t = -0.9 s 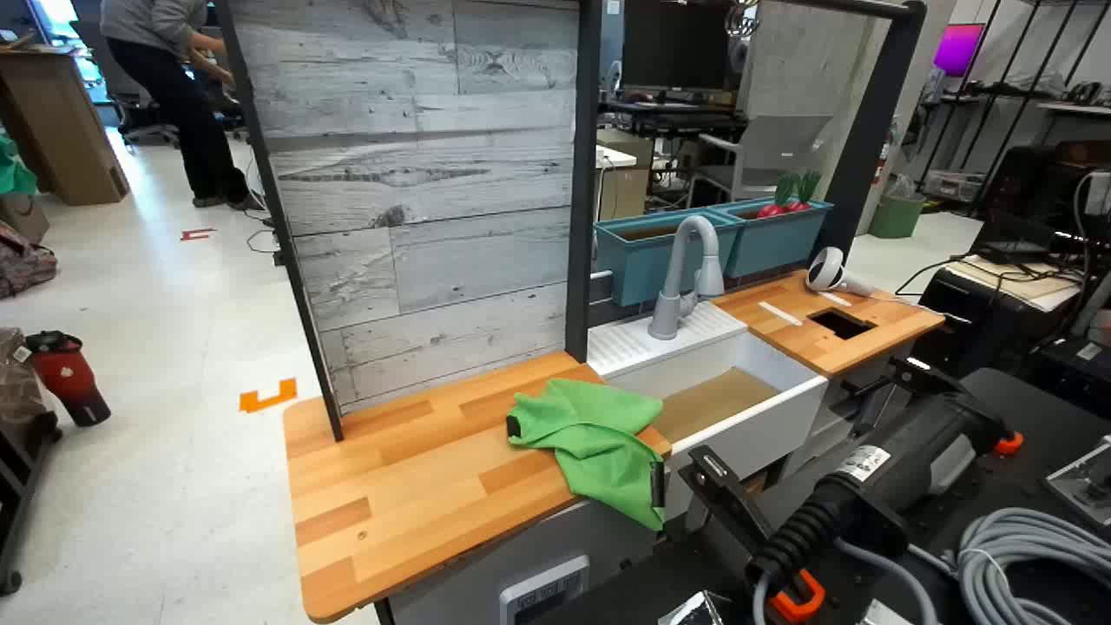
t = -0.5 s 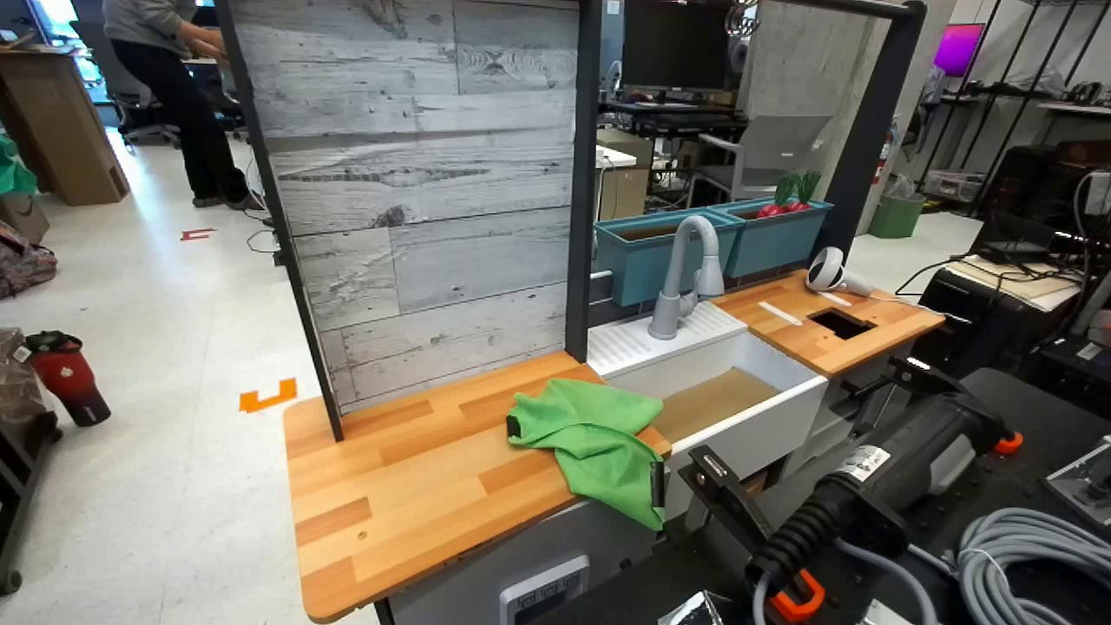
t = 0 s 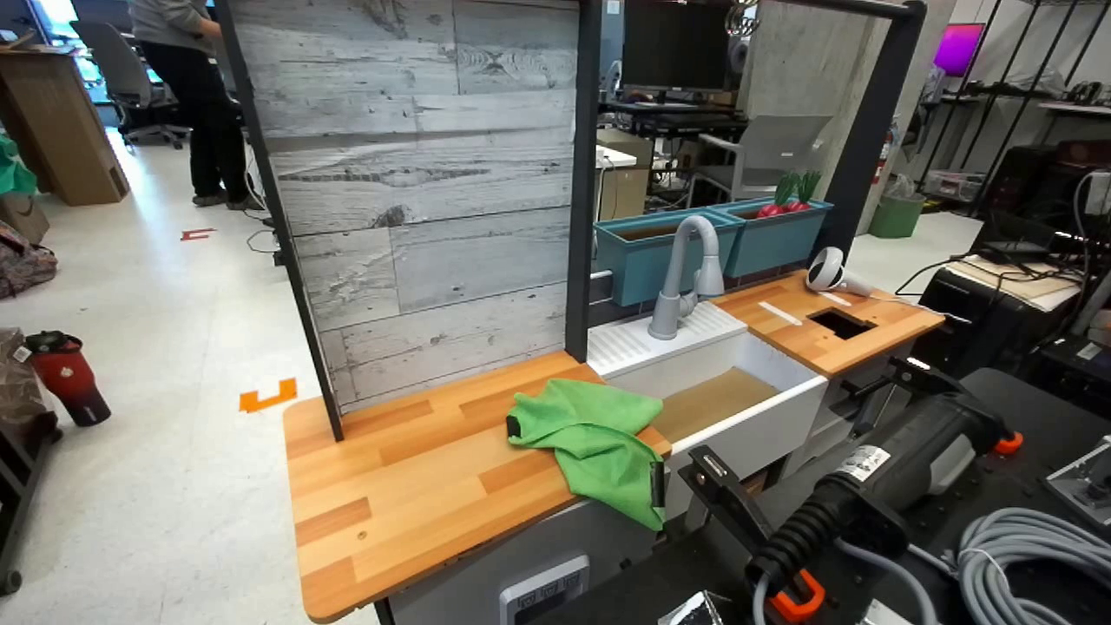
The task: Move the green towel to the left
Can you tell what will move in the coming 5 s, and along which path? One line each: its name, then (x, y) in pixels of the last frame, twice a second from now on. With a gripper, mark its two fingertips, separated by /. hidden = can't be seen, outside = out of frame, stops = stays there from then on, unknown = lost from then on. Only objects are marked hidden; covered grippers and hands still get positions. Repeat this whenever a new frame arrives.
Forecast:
green towel: (595, 441) (595, 441) (595, 441) (595, 441) (595, 441) (595, 441) (594, 442) (586, 446) (526, 469) (474, 492) (424, 514)
gripper: outside outside (761, 189)/(684, 198) (748, 311)/(679, 326) (733, 319)/(664, 334) (659, 384)/(593, 404) (638, 408)/(578, 428) (614, 429)/(557, 453) (557, 451)/(497, 485) (484, 478)/(417, 529) (462, 482)/(394, 536)

